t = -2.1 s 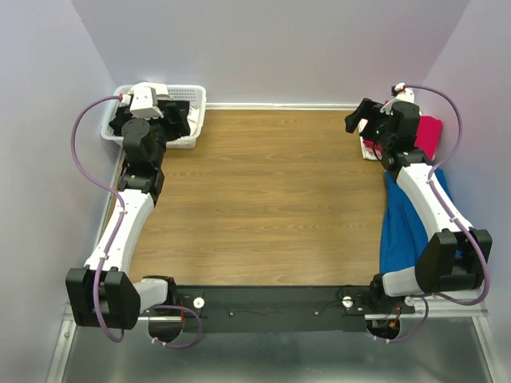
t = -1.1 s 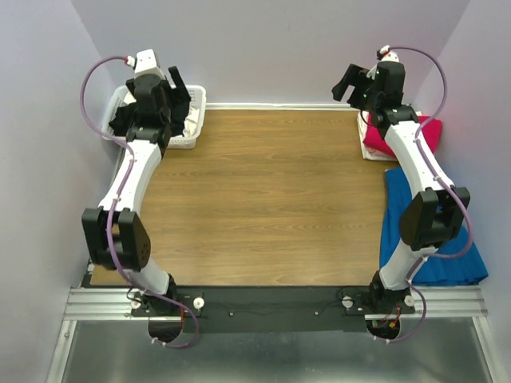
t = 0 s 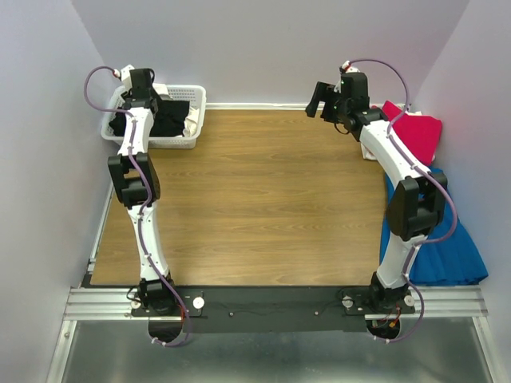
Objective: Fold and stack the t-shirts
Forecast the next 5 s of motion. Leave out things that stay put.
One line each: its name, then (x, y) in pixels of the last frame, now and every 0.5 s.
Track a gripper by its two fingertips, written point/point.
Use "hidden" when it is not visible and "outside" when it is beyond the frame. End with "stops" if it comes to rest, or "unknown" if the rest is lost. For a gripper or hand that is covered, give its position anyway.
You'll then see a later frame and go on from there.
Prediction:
black floral-print t-shirt: (150, 119) (150, 119) (150, 119) (150, 118) (155, 108) (174, 93) (220, 87) (228, 103) (224, 134) (211, 165) (254, 187)
white plastic laundry basket: (154, 117) (154, 117) (154, 117) (154, 117) (154, 117) (154, 117) (162, 118) (189, 132) (214, 149) stops
crumpled cream t-shirt: (162, 112) (162, 112) (162, 112) (162, 112) (162, 112) (162, 112) hidden hidden (218, 144) stops
robot's left gripper: (141, 112)/(153, 104) (144, 119)/(154, 113) (150, 119)/(150, 119) (151, 112)/(151, 112) (158, 82)/(158, 82) (181, 49)/(181, 49) (237, 26)/(237, 26) outside outside outside (280, 12)/(280, 12)
robot's right gripper: (307, 110)/(329, 114) (305, 114)/(327, 119) (305, 112)/(327, 117) (306, 113)/(328, 118) (305, 114)/(327, 119) (310, 111)/(333, 116) (321, 106)/(346, 113) (344, 103)/(368, 115) (339, 109)/(361, 121) (337, 112)/(359, 124) (337, 115)/(359, 128)

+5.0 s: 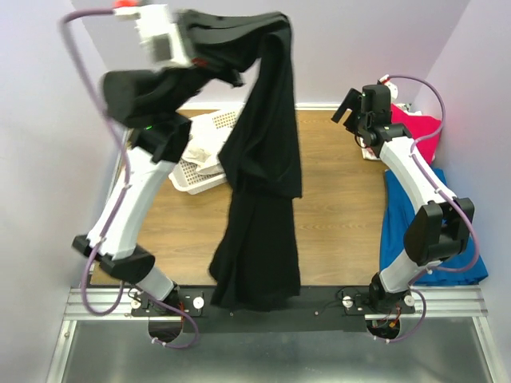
black floral-print t-shirt: (259, 188) (307, 158) (298, 185) stops
white plastic laundry basket: (216, 150) (216, 150) (216, 150) (216, 150) (214, 150) (200, 151) (170, 156) (170, 156) (170, 156) (169, 155) (158, 150)
crumpled cream t-shirt: (218, 144) (218, 144) (218, 144) (218, 144) (216, 145) (200, 148) (168, 155) (168, 155) (168, 155) (167, 154) (156, 149)
robot's left gripper: (280, 12)/(280, 12) (314, 48)/(314, 48) (280, 166)/(280, 166) (260, 157)/(277, 164) (257, 163)/(275, 169) (231, 160)/(248, 161) (213, 152)/(230, 153) (210, 113)/(230, 114) (230, 150)/(249, 154) (230, 165)/(248, 168) (213, 153)/(230, 153)
robot's right gripper: (337, 115)/(359, 128) (348, 113)/(372, 126) (345, 118)/(368, 130) (341, 120)/(363, 131) (339, 119)/(362, 131) (337, 115)/(360, 127) (335, 113)/(358, 124) (333, 115)/(356, 125) stops

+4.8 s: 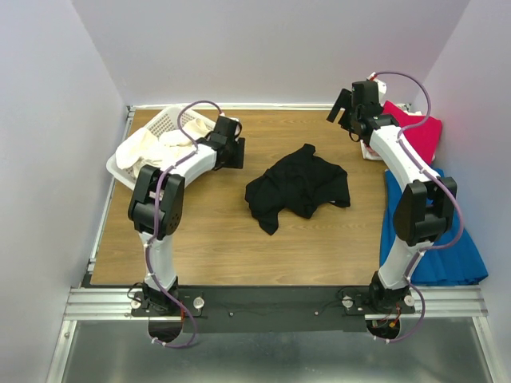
black floral-print t-shirt: (298, 186) (298, 186) (298, 186) (298, 186) (298, 186) (298, 186) (298, 186) (298, 186) (296, 184) (275, 172) (260, 164)
white plastic laundry basket: (167, 154) (145, 145) (134, 143) stops
crumpled cream t-shirt: (164, 152) (143, 144) (134, 143) stops
robot's left gripper: (221, 163)/(238, 164) (200, 145)/(217, 143) (184, 137)/(201, 135) (183, 135)/(199, 133) (222, 136)/(239, 137) (242, 163)/(260, 166) (260, 170)/(277, 175) (267, 177)/(282, 182) (269, 174)/(269, 174) (210, 124)/(210, 124) (202, 113)/(202, 113)
robot's right gripper: (333, 117)/(355, 127) (333, 117)/(355, 127) (327, 140)/(351, 147) (319, 148)/(343, 151) (315, 150)/(339, 153) (315, 156)/(339, 161) (314, 157)/(338, 163) (315, 158)/(338, 164) (314, 158)/(337, 165) (309, 166)/(332, 172) (307, 179)/(325, 183)

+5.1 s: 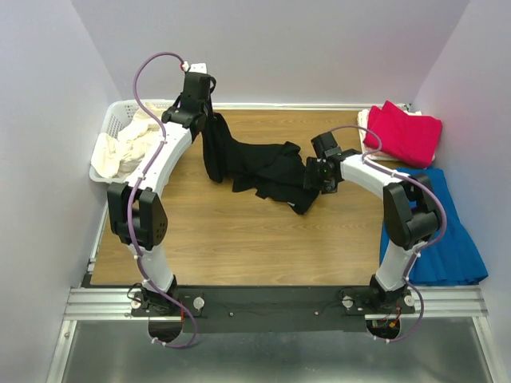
black floral-print t-shirt: (259, 164) (258, 164) (263, 145) (270, 125) (278, 138) (285, 151) (289, 165) (290, 155) stops
robot's left gripper: (203, 113)/(203, 113) (199, 114)/(199, 114) (165, 89)/(165, 89) (158, 67)/(158, 67) (162, 97)/(162, 97) (183, 114)/(183, 114) (196, 142)/(196, 142) (191, 109)/(194, 108) (177, 121)/(199, 116) (187, 160)/(210, 154) (186, 170)/(206, 161)
robot's right gripper: (306, 190)/(322, 192) (313, 195)/(313, 195) (334, 147)/(334, 147) (380, 97)/(380, 97) (425, 83)/(425, 83) (369, 88)/(369, 88) (340, 125)/(340, 125) (346, 110)/(346, 110) (342, 106)/(354, 109) (344, 114)/(356, 117) (342, 124)/(355, 127)

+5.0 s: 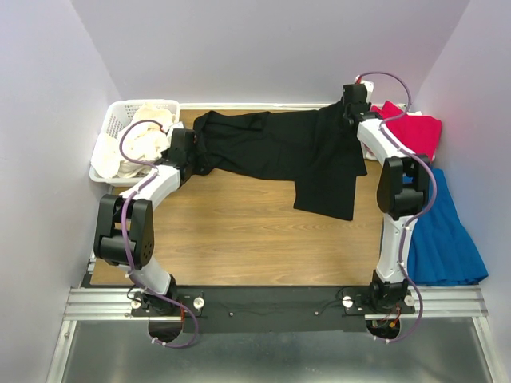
robot's left gripper: (186, 170)/(206, 161) (189, 172)/(206, 163) (185, 171)/(201, 162) (189, 175)/(199, 169) (192, 173)/(197, 170) (194, 170)/(194, 170) (185, 122)/(185, 122) (181, 121)/(181, 121) (181, 128)/(181, 128) stops
robot's right gripper: (342, 122)/(355, 126) (342, 125)/(355, 129) (342, 126)/(355, 129) (342, 126)/(355, 130) (342, 127)/(355, 131) (343, 132)/(356, 135) (350, 165)/(364, 170) (347, 194)/(361, 201) (335, 208)/(348, 214) (337, 212)/(349, 218) (339, 213)/(351, 218)

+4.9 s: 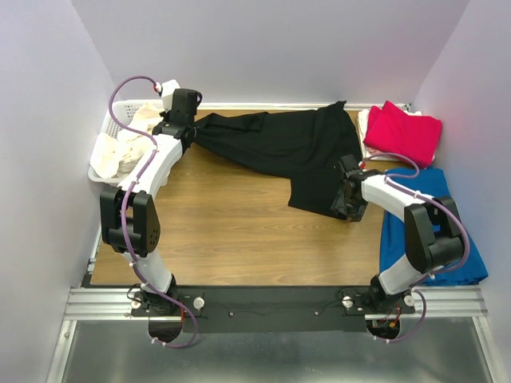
black floral-print t-shirt: (288, 152) (287, 148) (283, 139) (283, 123) (288, 116) (288, 118) (296, 91) (305, 65) (297, 115) (269, 186) (272, 190)
robot's left gripper: (181, 128)/(181, 128) (177, 130)/(177, 130) (176, 118)/(176, 118) (170, 72)/(170, 72) (135, 41)/(135, 41) (91, 23)/(91, 23) (157, 26)/(157, 26) (133, 8)/(133, 8) (70, 18)/(70, 18) (167, 62)/(167, 62) (199, 121)/(199, 121)
robot's right gripper: (339, 214)/(351, 220) (342, 211)/(342, 211) (353, 154)/(353, 154) (407, 56)/(407, 56) (470, 23)/(470, 23) outside outside outside outside (411, 20)/(411, 20) (352, 86)/(352, 86)

